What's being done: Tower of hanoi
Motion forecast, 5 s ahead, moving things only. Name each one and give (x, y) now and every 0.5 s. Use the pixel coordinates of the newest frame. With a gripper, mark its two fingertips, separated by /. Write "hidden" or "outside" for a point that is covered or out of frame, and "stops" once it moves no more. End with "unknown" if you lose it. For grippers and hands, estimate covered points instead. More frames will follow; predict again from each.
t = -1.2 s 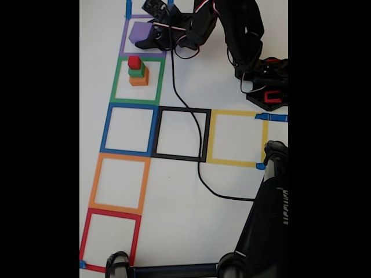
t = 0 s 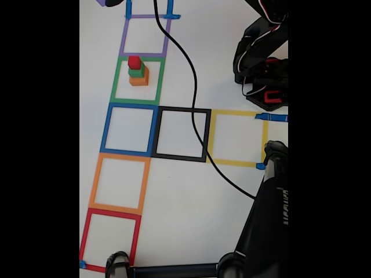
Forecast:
purple cube: (101, 1) (111, 36) (121, 70) (130, 107) (125, 120) (124, 126) (127, 127) (128, 127) stops
black robot gripper: (106, 5)/(106, 0) (116, 45)/(112, 33) (126, 86)/(118, 66) (135, 123)/(125, 101) (129, 134)/(120, 112) (128, 140)/(120, 117) (132, 141)/(123, 118) (133, 140)/(124, 117) (136, 149)/(122, 116) (118, 117)/(112, 102) outside

